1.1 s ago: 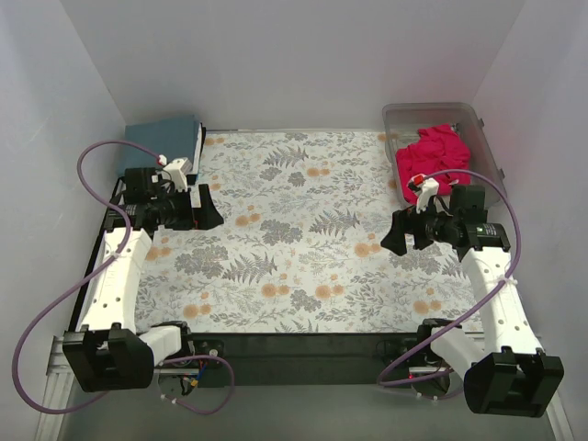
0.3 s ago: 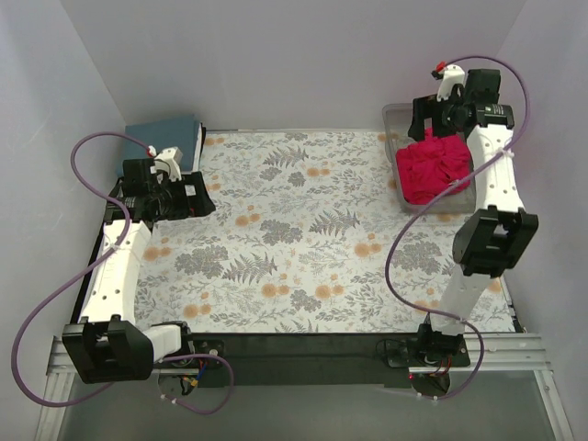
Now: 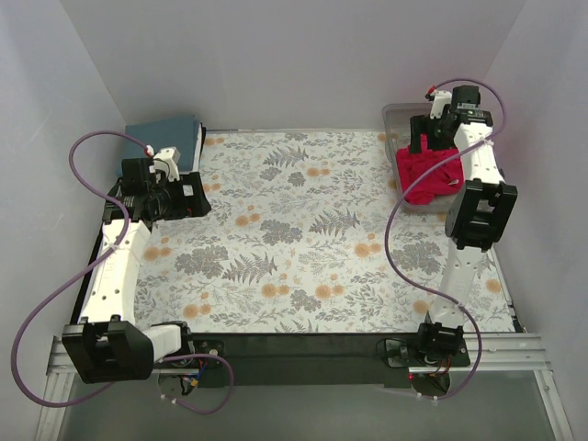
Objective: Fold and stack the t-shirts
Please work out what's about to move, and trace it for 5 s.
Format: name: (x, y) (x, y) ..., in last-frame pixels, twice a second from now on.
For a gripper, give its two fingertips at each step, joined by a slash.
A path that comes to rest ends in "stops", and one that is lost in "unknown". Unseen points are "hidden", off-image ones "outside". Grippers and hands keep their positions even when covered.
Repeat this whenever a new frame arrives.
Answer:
red t-shirt: (432, 164) (432, 164) (429, 169) (420, 159) (400, 134) (305, 231) (276, 261) (277, 261) (277, 261) (273, 255) (259, 230)
robot's left gripper: (179, 210)/(211, 207) (175, 211)/(208, 208) (174, 211)/(207, 208) (172, 203)/(206, 200) (175, 197)/(208, 193) (167, 188)/(200, 181) (211, 218)/(233, 229) (308, 252)/(315, 276) (332, 267)/(335, 287) (340, 261)/(341, 263) (204, 152)/(206, 153)
robot's right gripper: (410, 152)/(436, 148) (409, 166)/(434, 163) (414, 176)/(425, 174) (429, 162)/(429, 162) (407, 94)/(407, 94) (317, 169)/(331, 131) (341, 227)/(353, 206) (377, 229)/(390, 225) (398, 227)/(412, 224) (403, 228)/(417, 225) (391, 228)/(403, 225)

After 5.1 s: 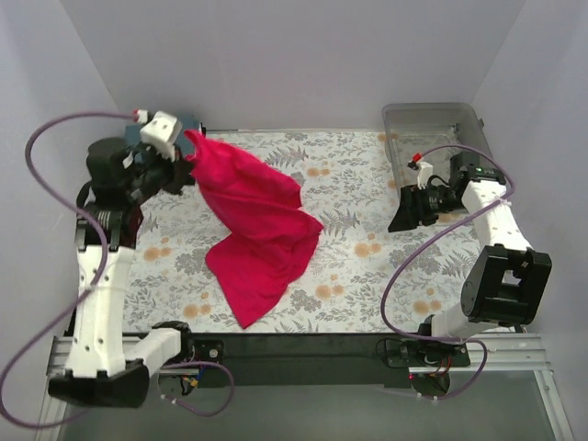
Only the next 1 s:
red t-shirt: (256, 226) (246, 259) (246, 260)
robot's left gripper: (194, 161)/(196, 162) (176, 238)/(178, 238) (173, 228)/(175, 228)
robot's right gripper: (388, 229)/(400, 226) (337, 251)/(345, 247) (297, 244)/(304, 240)

